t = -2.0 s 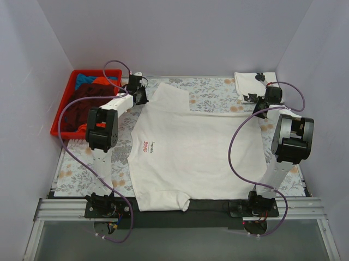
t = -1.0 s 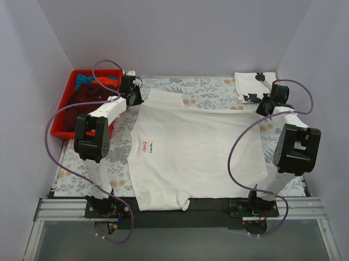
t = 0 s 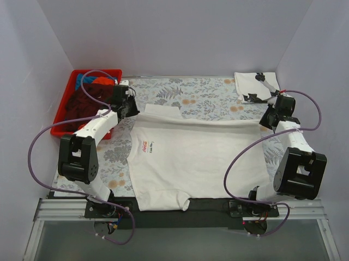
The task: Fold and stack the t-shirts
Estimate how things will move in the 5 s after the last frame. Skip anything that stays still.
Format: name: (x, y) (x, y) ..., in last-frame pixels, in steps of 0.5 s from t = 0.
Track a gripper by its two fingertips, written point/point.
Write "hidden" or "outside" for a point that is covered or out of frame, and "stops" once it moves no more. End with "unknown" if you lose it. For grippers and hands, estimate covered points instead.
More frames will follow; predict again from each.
robot's left gripper: (140, 111)/(140, 111) (139, 121)/(139, 121) (140, 132)/(140, 132) (139, 134)/(139, 134) (136, 134)/(136, 134) (136, 133)/(136, 133) (131, 137)/(136, 130) (136, 115)/(142, 107) (144, 116)/(149, 110) (148, 113)/(151, 109) (150, 112)/(152, 108)
robot's right gripper: (264, 122)/(264, 122) (264, 130)/(264, 130) (263, 140)/(263, 140) (260, 145)/(260, 145) (262, 143)/(262, 143) (262, 144)/(262, 144) (260, 140)/(270, 145) (231, 118)/(241, 120) (190, 112)/(195, 111) (178, 115)/(183, 114) (176, 113)/(179, 113)

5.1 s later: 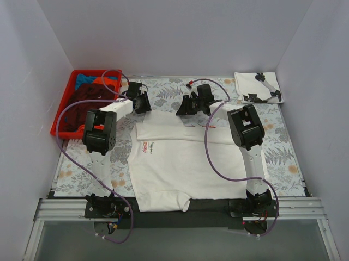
robot's left gripper: (150, 111)/(152, 108) (151, 110)/(151, 110) (149, 111)/(149, 111) (149, 136)/(149, 136) (147, 152)/(147, 152) (147, 159)/(147, 159) (144, 165)/(147, 158) (135, 145)/(139, 136) (138, 130)/(140, 125) (134, 129)/(134, 129) (134, 122)/(134, 122)
robot's right gripper: (176, 113)/(179, 113) (177, 114)/(177, 114) (177, 112)/(177, 112) (179, 139)/(179, 139) (177, 152)/(177, 152) (179, 158)/(179, 158) (178, 162)/(182, 160) (214, 133)/(223, 133) (247, 127)/(254, 131) (252, 132)/(257, 136) (252, 124)/(256, 127)

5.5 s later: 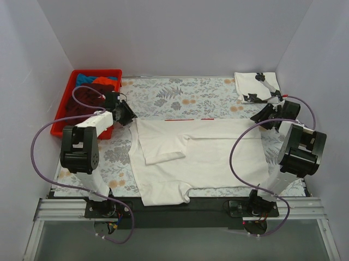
robot's left gripper: (135, 119)/(136, 114) (138, 121)/(138, 121) (136, 121)/(136, 121) (135, 120)/(135, 120) (134, 122)/(135, 117) (130, 118)/(132, 111) (131, 126)/(133, 119) (131, 128)/(134, 121) (134, 129)/(137, 122) (158, 146)/(165, 139) (158, 154)/(166, 145)
robot's right gripper: (252, 117)/(256, 121) (249, 120)/(253, 124) (250, 119)/(254, 123) (250, 119)/(255, 123) (253, 116)/(258, 120) (252, 124)/(256, 127) (257, 124)/(261, 127) (250, 116)/(253, 119) (253, 111)/(256, 115) (219, 121)/(225, 122) (183, 143)/(188, 142)

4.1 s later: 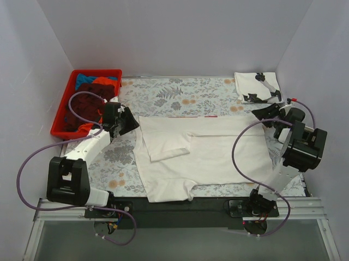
robot's left gripper: (136, 129)/(139, 122) (159, 147)/(166, 140) (158, 154)/(165, 145) (148, 151)/(156, 140) (139, 148)/(148, 138) (137, 145)/(145, 136) (137, 145)/(145, 136) (137, 146)/(146, 136) (138, 147)/(147, 138) (140, 134)/(147, 124) (145, 124)/(147, 121)
robot's right gripper: (253, 110)/(256, 114) (217, 122)/(222, 124) (182, 144)/(187, 142) (178, 149)/(183, 147) (180, 155)/(184, 153) (176, 144)/(182, 141) (174, 152)/(179, 150) (177, 159)/(181, 156) (179, 162)/(183, 159) (217, 123)/(224, 124) (248, 123)/(254, 128)

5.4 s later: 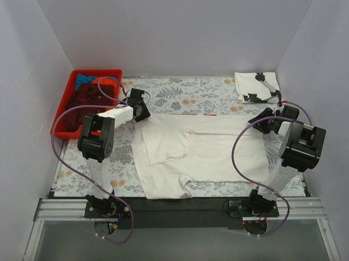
white t-shirt with red logo: (197, 152) (195, 141) stops
robot's left gripper: (146, 118)/(147, 114) (146, 107)/(150, 99) (141, 120)/(147, 110) (133, 161)/(137, 154) (136, 163)/(140, 157) (137, 164)/(140, 160) (139, 161)/(139, 161) stops
robot's right gripper: (250, 121)/(254, 125) (251, 109)/(255, 115) (229, 118)/(238, 121) (226, 147)/(236, 149) (226, 149)/(236, 150) (226, 152)/(236, 153) (230, 154)/(241, 156) (244, 160)/(254, 163) (252, 165)/(261, 170) (253, 168)/(260, 172) (255, 171)/(256, 171)

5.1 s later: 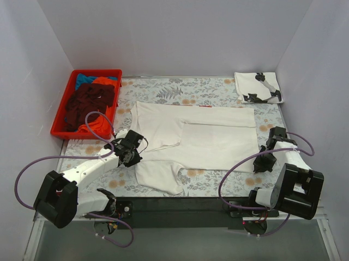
white t-shirt with red logo: (193, 141) (192, 143) (191, 140) (190, 135) (190, 134) (189, 132) (189, 131) stops
robot's left gripper: (137, 160)/(137, 160) (134, 162)/(134, 162) (135, 150)/(135, 150) (131, 137)/(131, 137) (132, 135)/(132, 135) (133, 134)/(133, 134) (134, 132)/(134, 132) (134, 128)/(134, 128) (134, 126)/(134, 126) (131, 129)/(134, 125) (130, 128)/(137, 118)
robot's right gripper: (256, 171)/(256, 171) (258, 167)/(258, 167) (257, 159)/(257, 159) (256, 147)/(256, 147) (254, 141)/(254, 141) (253, 138)/(253, 138) (252, 139)/(252, 139) (252, 139)/(252, 139) (252, 139)/(252, 139) (252, 138)/(255, 140) (248, 130)/(258, 136)

